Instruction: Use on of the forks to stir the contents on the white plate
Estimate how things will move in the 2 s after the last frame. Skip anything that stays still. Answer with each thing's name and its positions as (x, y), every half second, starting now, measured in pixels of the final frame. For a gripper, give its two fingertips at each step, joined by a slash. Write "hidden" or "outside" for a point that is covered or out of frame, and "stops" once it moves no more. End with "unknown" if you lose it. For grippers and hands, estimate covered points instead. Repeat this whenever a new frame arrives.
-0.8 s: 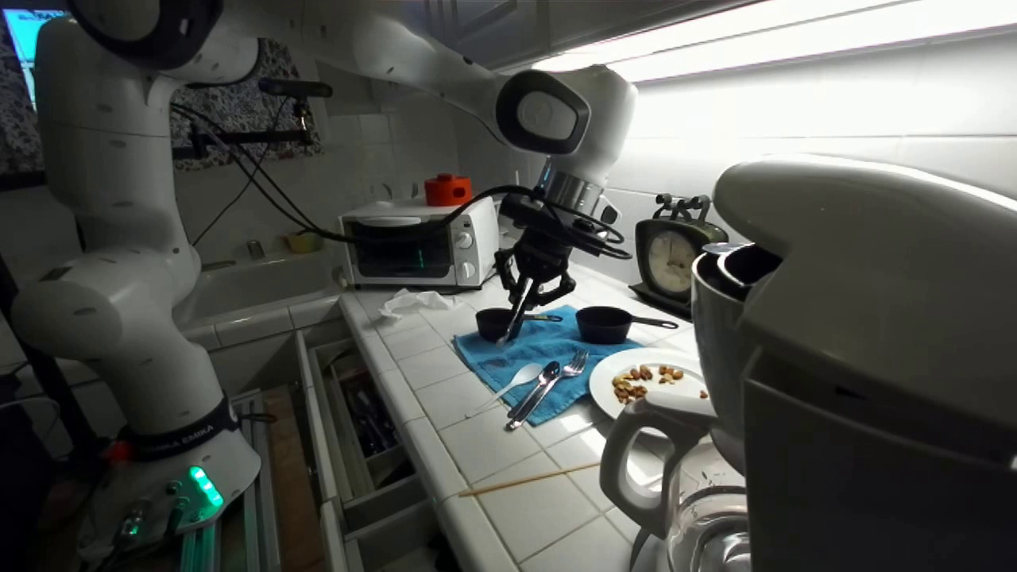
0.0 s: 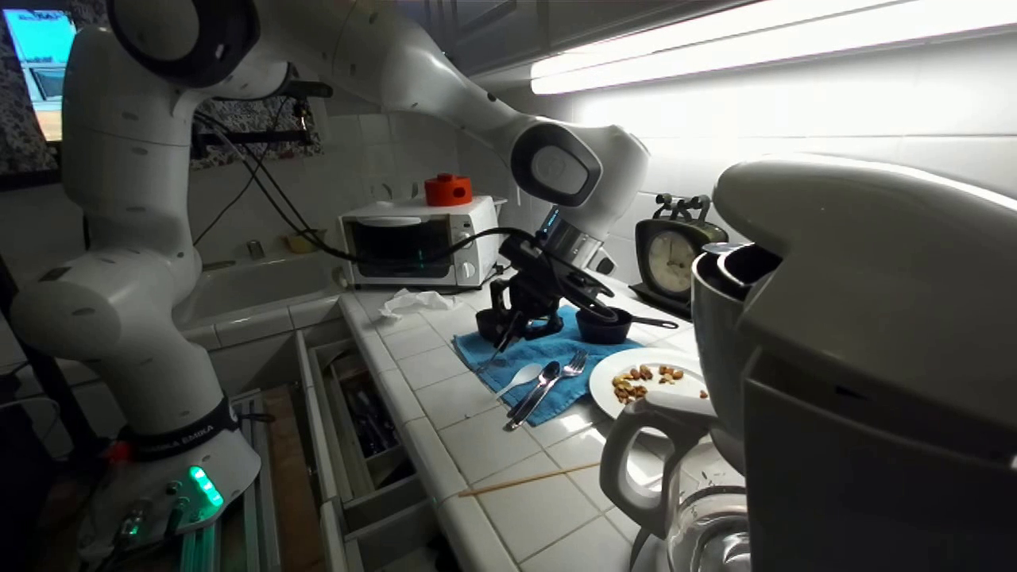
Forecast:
silver fork: (513, 329) (501, 351) (496, 373) stops
gripper: (500, 351)/(497, 349) (499, 360)/(496, 358) (508, 368)/(488, 352) (555, 358)/(509, 332) (585, 317)/(537, 299)

